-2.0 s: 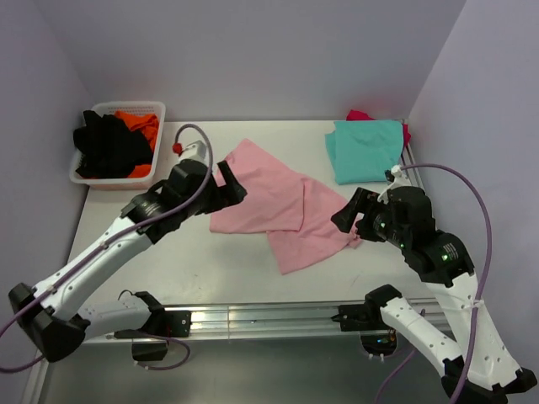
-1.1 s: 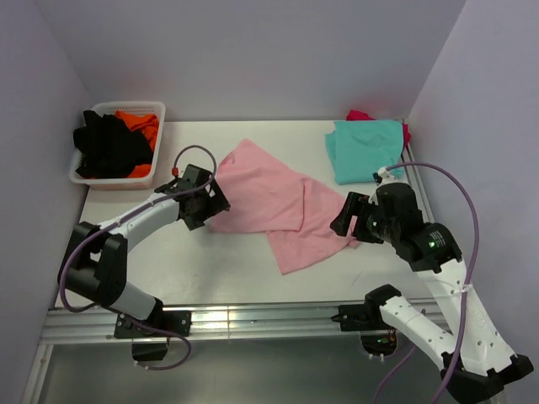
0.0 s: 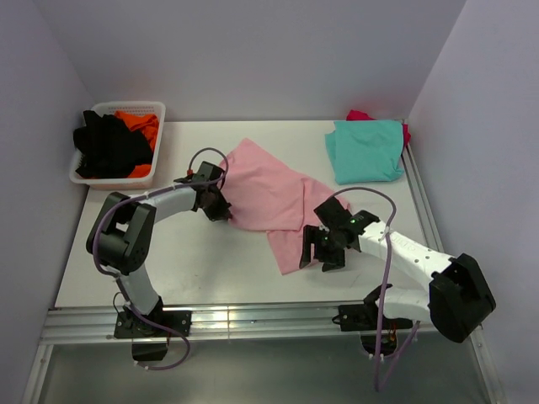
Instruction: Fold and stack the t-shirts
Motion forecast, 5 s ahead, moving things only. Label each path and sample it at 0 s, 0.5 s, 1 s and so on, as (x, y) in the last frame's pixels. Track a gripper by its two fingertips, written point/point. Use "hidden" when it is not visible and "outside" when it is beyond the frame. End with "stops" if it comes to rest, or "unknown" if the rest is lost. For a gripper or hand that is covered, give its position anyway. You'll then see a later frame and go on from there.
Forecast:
pink t-shirt: (284, 205) (284, 205) (280, 204) (272, 200) (275, 200) (266, 187) (270, 136) (268, 142) (258, 199) (253, 195) (252, 177)
robot's left gripper: (230, 216)/(230, 216) (226, 216)/(226, 216) (215, 221)/(215, 221) (207, 214)/(207, 214) (189, 164)/(189, 164) (189, 121)/(189, 121) (171, 64)/(171, 64) (187, 186)/(187, 186) (186, 237)/(186, 237) (192, 200)/(192, 200) (170, 69)/(170, 69)
robot's right gripper: (300, 265)/(321, 269) (278, 274)/(299, 279) (268, 265)/(283, 268) (293, 257)/(293, 257) (339, 186)/(339, 186) (331, 141)/(331, 141) (360, 92)/(360, 92) (335, 206)/(335, 206) (329, 251)/(329, 251) (319, 216)/(319, 216) (346, 93)/(346, 93)

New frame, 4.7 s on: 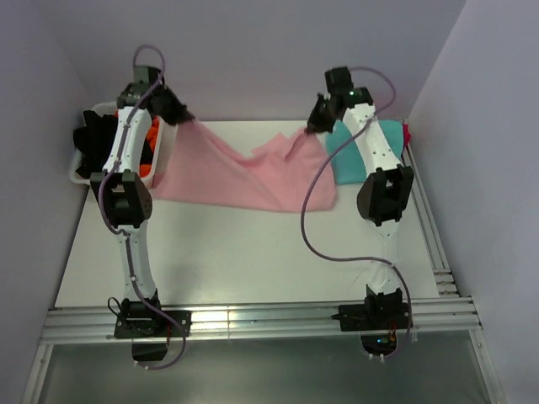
pink t-shirt: (247, 172) (257, 182) (264, 190) (263, 194) (261, 198) (259, 199) (258, 199) (255, 196) (246, 189) stops
robot's left gripper: (194, 116)/(194, 116) (178, 126)/(178, 126) (200, 223)/(200, 223) (186, 226)/(186, 226) (175, 239)/(176, 238) (168, 231)/(188, 213) (193, 182)/(194, 182) (192, 160)/(195, 157) (184, 154)/(199, 137) (176, 206)/(195, 191) (179, 205)/(198, 192)
robot's right gripper: (307, 129)/(307, 129) (345, 142)/(345, 142) (315, 245)/(315, 245) (324, 250)/(324, 250) (326, 258)/(348, 271) (325, 200)/(337, 207) (308, 184)/(308, 184) (310, 190)/(310, 190) (312, 192)/(312, 192) (294, 218)/(294, 218) (299, 228)/(299, 228)

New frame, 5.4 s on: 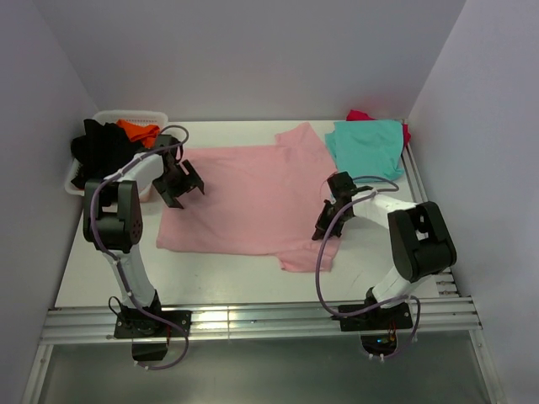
robot's left gripper: (184, 207)/(203, 193) (177, 183)/(200, 167) (186, 221)/(203, 212) (189, 250)/(204, 241) (188, 247)/(203, 237) (182, 253)/(199, 243) (169, 262)/(191, 244) (162, 268)/(179, 249) (172, 262)/(172, 261) (170, 241)/(170, 241) (169, 222)/(169, 222)
robot's right gripper: (314, 238)/(314, 238) (318, 195)/(339, 205) (332, 249)/(355, 259) (328, 276)/(348, 286) (319, 262)/(335, 270) (326, 263)/(326, 263) (328, 243)/(328, 243) (333, 247)/(333, 247) (334, 249)/(334, 249) (332, 241)/(332, 241) (328, 230)/(328, 230)

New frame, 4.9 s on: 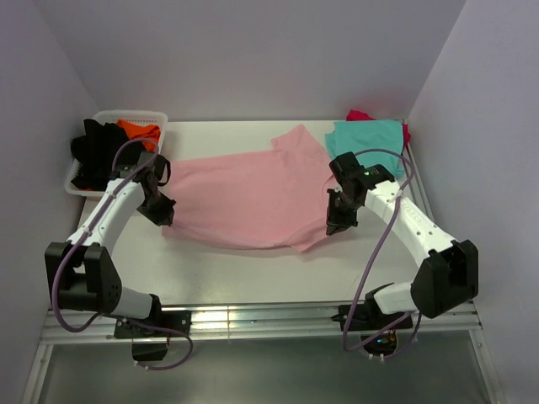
robot's left gripper: (169, 223)/(169, 223) (167, 211)/(167, 211) (162, 207)/(175, 191) (157, 202)/(168, 187) (157, 203)/(166, 191) stops
robot's right gripper: (329, 232)/(329, 232) (320, 204)/(320, 204) (308, 190)/(330, 195) (309, 176)/(335, 183) (296, 201)/(309, 205) (294, 197)/(306, 201) (296, 201)/(307, 205) (296, 203)/(305, 206) (298, 193)/(308, 197) (300, 196)/(309, 199) (305, 197)/(305, 197)

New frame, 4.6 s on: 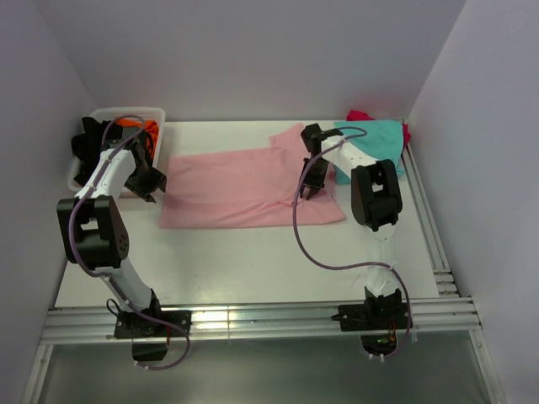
robot's left gripper: (155, 201)/(163, 192) (155, 202)/(163, 193) (156, 202)/(164, 193) (154, 197)/(162, 188) (153, 193)/(161, 185) (158, 194)/(165, 187) (160, 191)/(167, 184) (157, 191)/(164, 183) (158, 141)/(171, 126) (186, 140)/(196, 127) (189, 153)/(201, 140)
robot's right gripper: (302, 197)/(307, 198) (305, 197)/(305, 197) (299, 183)/(300, 183) (280, 160)/(294, 169) (302, 166)/(304, 167) (300, 188)/(300, 188) (289, 188)/(289, 188) (273, 183)/(273, 183) (282, 128)/(302, 143) (293, 160)/(315, 173) (297, 161)/(320, 172)

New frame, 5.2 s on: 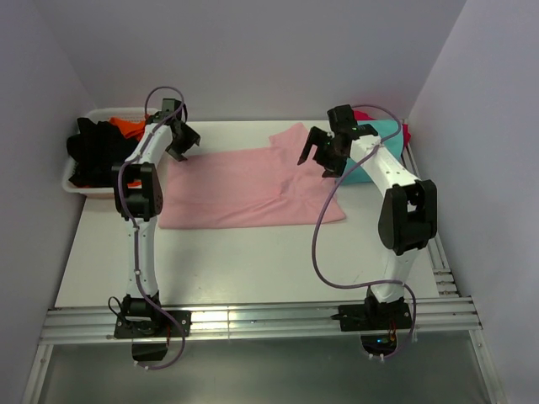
white laundry basket with black and orange clothes: (114, 152) (112, 152) (112, 152) (111, 152) (110, 152) (109, 153) (104, 158) (104, 158) (104, 160) (103, 172) (106, 164)
robot's left gripper: (185, 158)/(196, 146) (183, 164)/(193, 152) (187, 157)/(187, 157) (181, 161)/(192, 148) (183, 159)/(192, 144) (181, 161)/(188, 149) (181, 166)/(183, 162) (181, 163)/(181, 163) (170, 165)/(180, 153) (153, 187)/(164, 177) (185, 185)/(194, 177)
robot's right gripper: (300, 163)/(322, 175) (299, 167)/(322, 179) (296, 151)/(317, 164) (305, 121)/(320, 138) (310, 134)/(324, 151) (312, 136)/(324, 155) (347, 136)/(356, 157) (348, 119)/(356, 140) (326, 119)/(342, 137) (326, 193)/(350, 205) (326, 191)/(350, 203)

